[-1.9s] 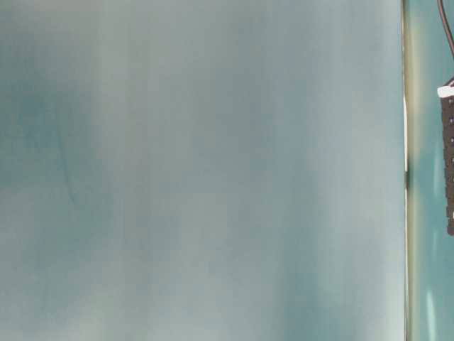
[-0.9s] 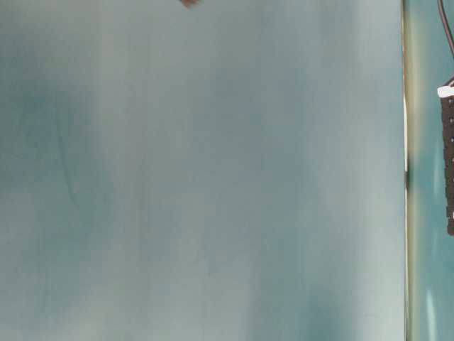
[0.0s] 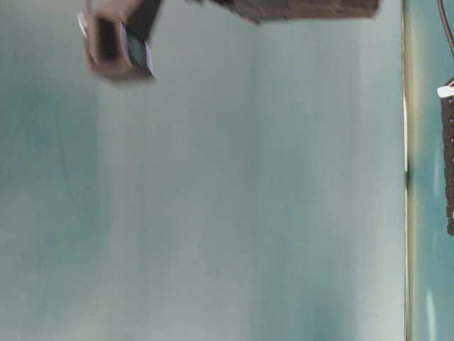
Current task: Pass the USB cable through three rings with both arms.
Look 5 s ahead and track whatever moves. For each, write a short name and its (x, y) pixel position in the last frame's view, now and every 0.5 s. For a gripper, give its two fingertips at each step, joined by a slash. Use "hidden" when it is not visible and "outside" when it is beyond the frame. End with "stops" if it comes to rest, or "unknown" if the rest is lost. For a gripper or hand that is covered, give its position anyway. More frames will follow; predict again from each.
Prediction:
right gripper: (377, 10)/(378, 0) (427, 39)/(434, 10) (453, 71)/(453, 39) (453, 84)/(453, 50) outside outside outside outside outside outside (420, 69)/(420, 64)

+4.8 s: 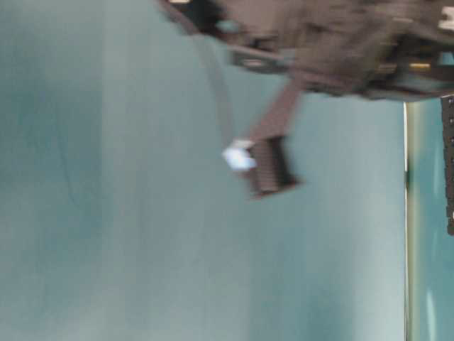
black USB cable: hidden (325, 65) (299, 35) hidden hidden hidden hidden hidden hidden hidden hidden
right gripper: (453, 77)/(453, 71) (374, 59)/(374, 53) (313, 23)/(313, 20) outside outside outside outside outside outside outside outside
left gripper: outside outside outside outside outside outside outside outside (146, 330)/(155, 332) (179, 291)/(188, 295) (241, 220)/(250, 226)

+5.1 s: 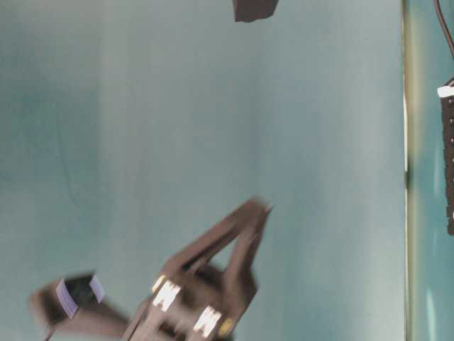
left gripper: (258, 200)/(267, 206) (349, 105)/(358, 111) (428, 23)/(436, 28) (452, 0)/(453, 0) (453, 0)/(453, 0) (453, 0)/(453, 0) (453, 0)/(453, 0) (453, 0)/(453, 0) (448, 0)/(453, 4) (403, 13)/(411, 20) (393, 20)/(401, 26)

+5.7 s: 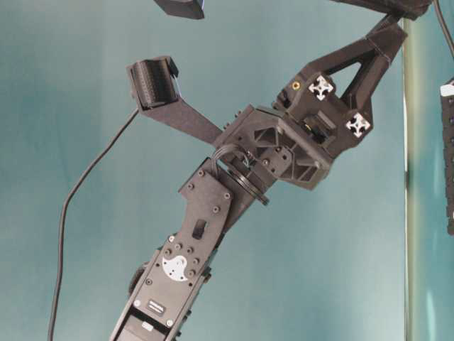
black USB cable: (392, 18) (396, 26) (399, 33) (416, 43) (451, 58) hidden hidden hidden hidden hidden hidden
right gripper: (417, 16)/(428, 9) (423, 18)/(432, 11) (429, 20)/(435, 13) (439, 25)/(442, 19) (453, 35)/(453, 30) (453, 56)/(453, 51) (453, 77)/(453, 71) (453, 84)/(453, 78) (453, 86)/(453, 80) stops
left gripper: (396, 24)/(404, 31) (382, 79)/(397, 84) (369, 134)/(390, 137) (353, 174)/(377, 176) (334, 192)/(356, 196) (334, 192)/(355, 194) (334, 191)/(354, 193) (384, 163)/(411, 159) (436, 132)/(453, 122) (453, 119)/(453, 111) (453, 117)/(453, 111)

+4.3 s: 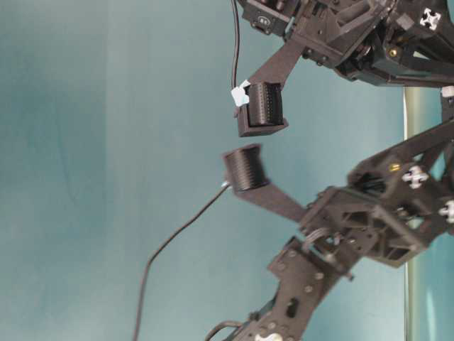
black USB cable: hidden hidden hidden hidden hidden hidden (415, 121) (417, 121) (419, 120) (419, 125) (423, 135)
right gripper: (453, 87)/(453, 82) (453, 88)/(453, 82) (453, 89)/(453, 83) (451, 80)/(453, 72) (443, 72)/(453, 60) (418, 96)/(441, 88) (398, 119)/(429, 114) (401, 131)/(420, 126) (404, 144)/(412, 138) (415, 142)/(421, 136) (428, 139)/(433, 134)
left gripper: (453, 119)/(453, 110) (453, 118)/(453, 111) (453, 116)/(453, 112) (453, 123)/(453, 122) (453, 132)/(453, 136) (416, 141)/(421, 146) (384, 148)/(393, 154) (384, 147)/(393, 154) (384, 147)/(393, 154) (360, 166)/(371, 170) (332, 193)/(346, 196)

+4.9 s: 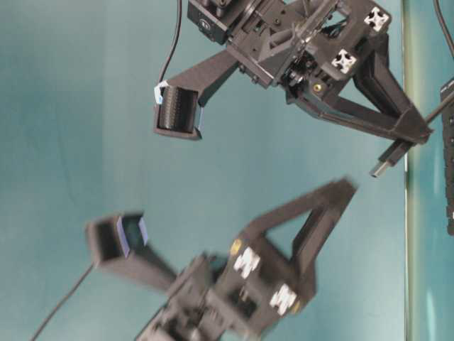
black USB cable: (419, 129) (445, 161) hidden hidden hidden hidden hidden hidden hidden hidden hidden
right gripper: (424, 139)/(430, 134) (449, 140)/(450, 135) (453, 153)/(453, 148) (453, 168)/(453, 163) (453, 187)/(453, 181) (453, 207)/(453, 201) (453, 213)/(453, 207) stops
left gripper: (339, 181)/(353, 183) (299, 249)/(311, 259) (287, 273)/(298, 286) (281, 285)/(292, 301) (278, 292)/(288, 310) (284, 296)/(294, 314) (327, 301)/(340, 320) (418, 274)/(431, 290) (453, 244)/(453, 257) (453, 231)/(453, 249) (453, 233)/(453, 249)

